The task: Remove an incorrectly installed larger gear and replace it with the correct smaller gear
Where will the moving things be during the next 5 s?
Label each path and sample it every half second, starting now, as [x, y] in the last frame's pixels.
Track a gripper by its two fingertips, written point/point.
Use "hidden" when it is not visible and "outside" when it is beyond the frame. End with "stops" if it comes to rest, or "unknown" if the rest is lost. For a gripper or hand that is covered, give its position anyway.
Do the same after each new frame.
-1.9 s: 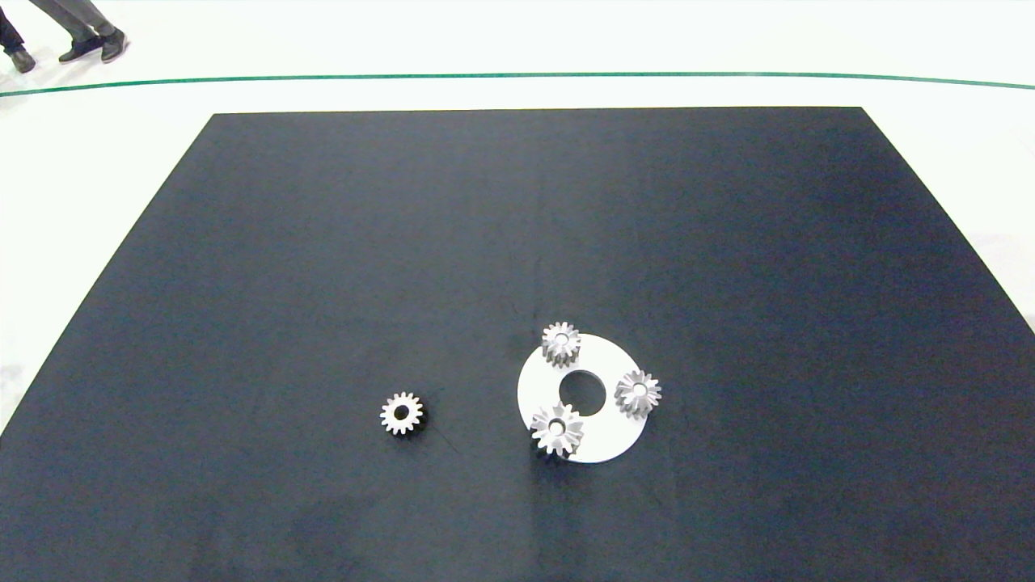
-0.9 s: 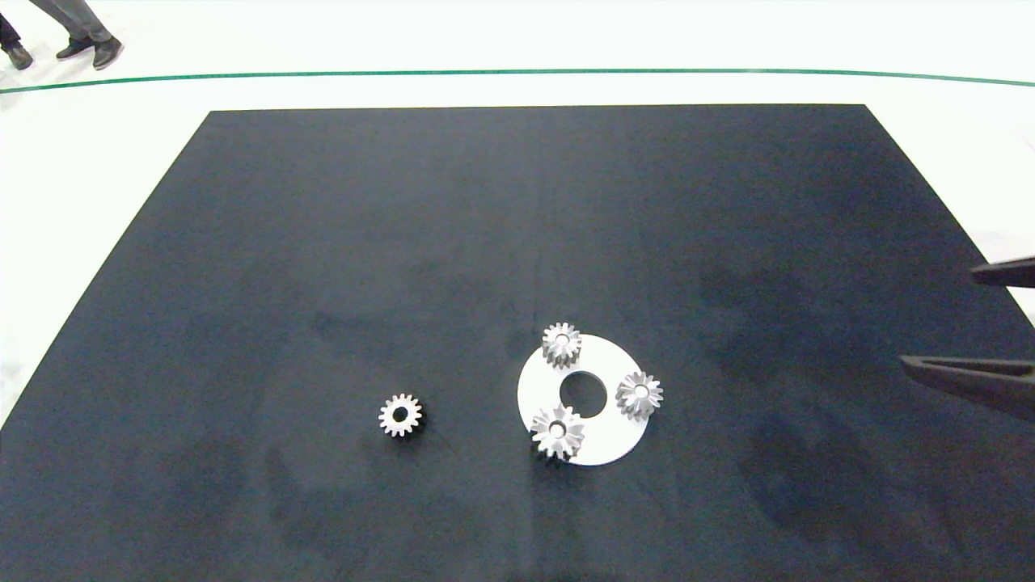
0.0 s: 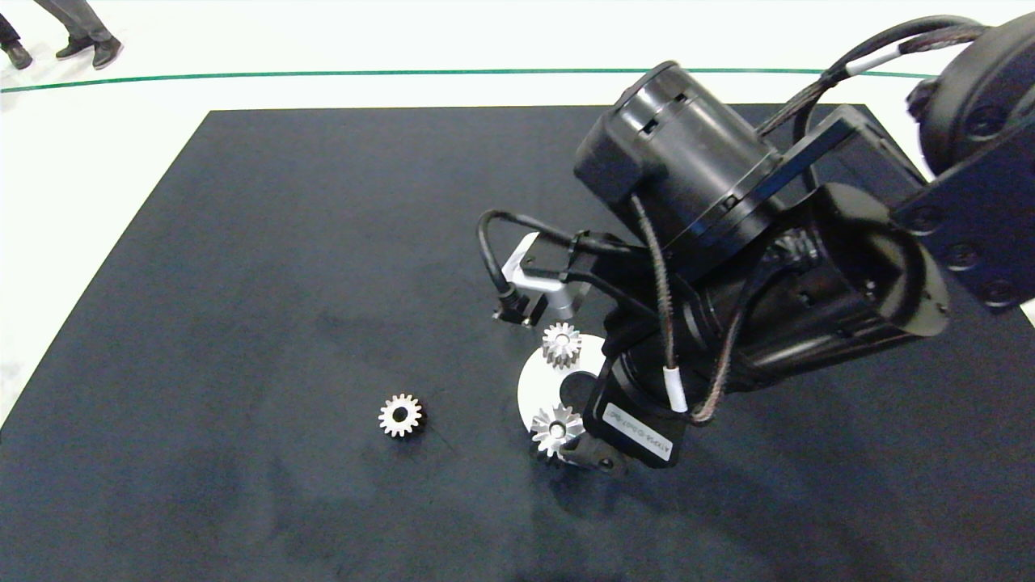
robot's right gripper: [566, 442]/[611, 334] [553, 473]/[593, 366] [559, 478]/[595, 374] [555, 483]/[589, 381] [552, 479]/[583, 392] [548, 466]/[573, 398] [554, 458]/[573, 406] [561, 451]/[575, 413] [567, 451]/[575, 428] [572, 439]/[575, 429] [577, 428]/[577, 428]

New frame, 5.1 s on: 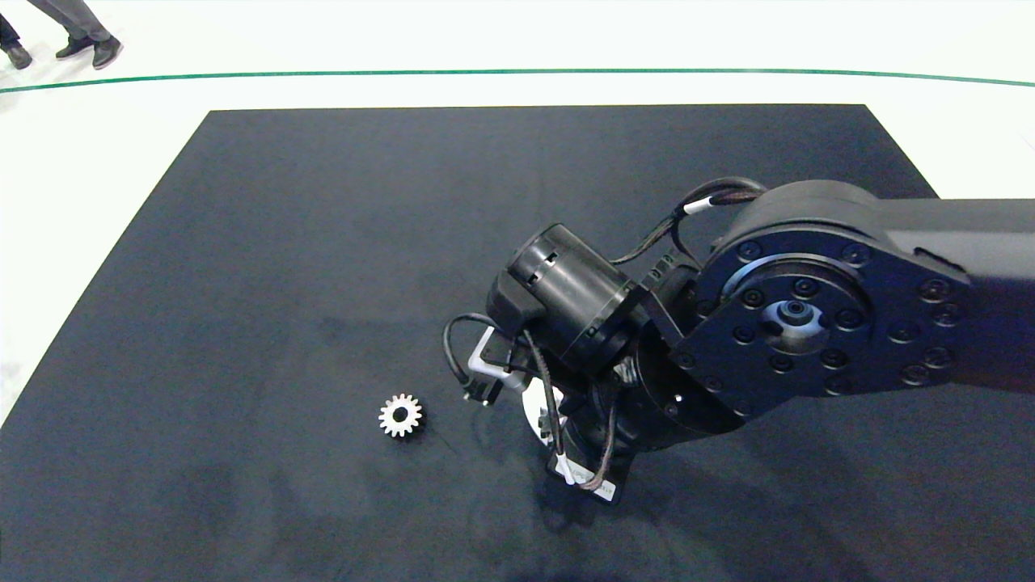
larger silver gear: [564, 427] [587, 421] [691, 493] [740, 527] [749, 522] stops
robot's left gripper: outside outside outside outside outside outside outside outside outside [109, 259]/[228, 277] [218, 313]/[322, 346]
robot's right gripper: [576, 424]/[576, 424] [595, 416]/[595, 416] [702, 494]/[702, 494] [743, 534]/[743, 534] [751, 521]/[751, 521] [760, 532]/[760, 532] [730, 579]/[795, 489] [737, 578]/[807, 490] [824, 484]/[910, 387] outside outside

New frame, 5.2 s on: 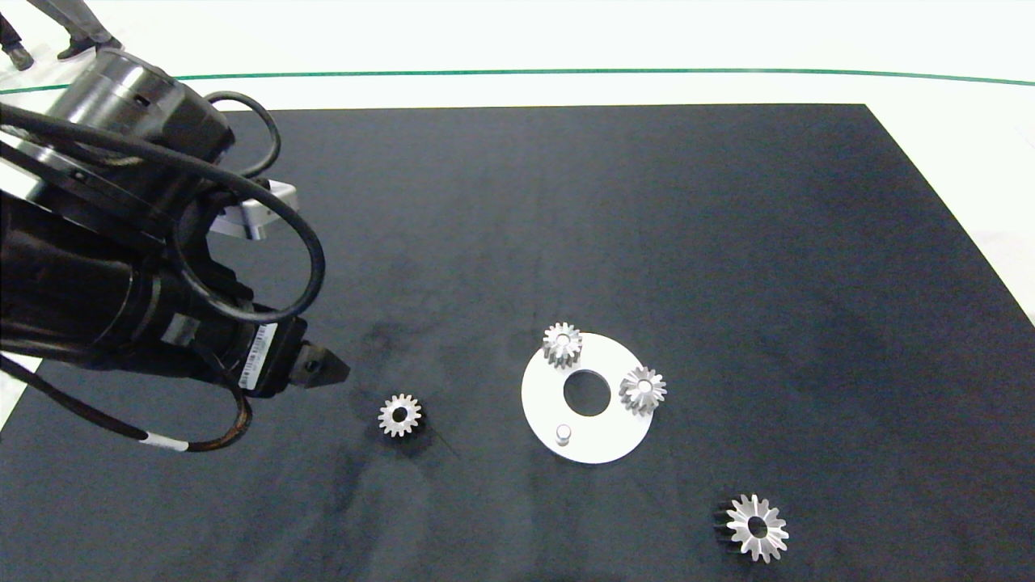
smaller silver gear: [401, 415] [401, 415] [401, 415] [401, 415] hidden hidden hidden hidden hidden hidden [440, 446]
robot's left gripper: [239, 335]/[341, 370] [304, 385]/[388, 447] [336, 389]/[412, 451] [363, 392]/[434, 456] [388, 391]/[452, 454] [395, 395]/[449, 447] [396, 399]/[439, 439] [400, 406]/[432, 437] [398, 412]/[420, 434] [396, 418]/[414, 436] [413, 434]/[430, 454]

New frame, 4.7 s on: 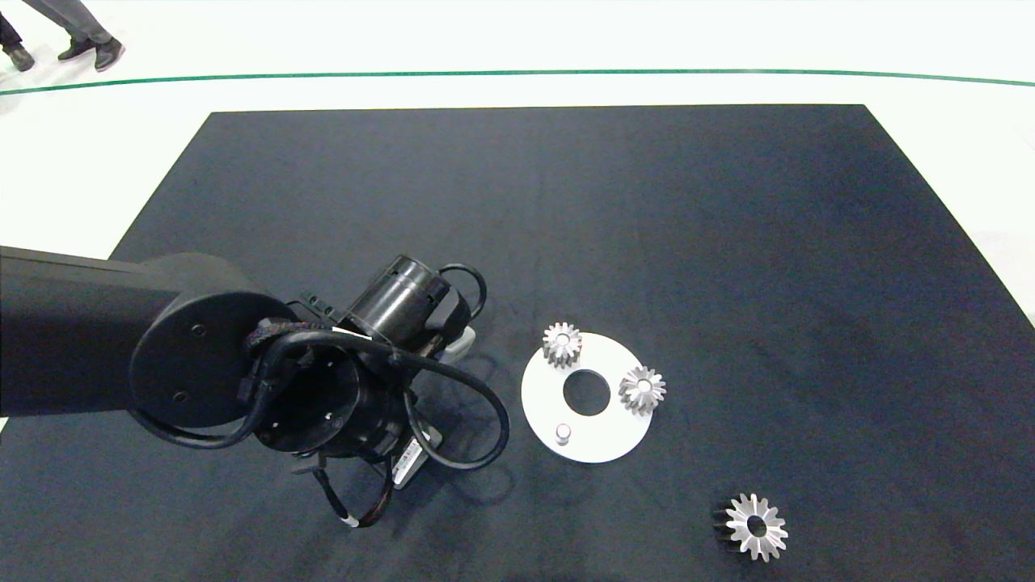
smaller silver gear: hidden [440, 446] [498, 424] hidden hidden hidden hidden hidden hidden hidden hidden
robot's left gripper: [393, 421]/[410, 438] [433, 437]/[450, 459] [489, 414]/[509, 441] [557, 429]/[576, 458] [580, 430]/[598, 457] [570, 425]/[588, 450] [569, 426]/[586, 451] [563, 421]/[579, 446] [563, 418]/[578, 442] [571, 417]/[586, 442] [553, 384]/[614, 481]

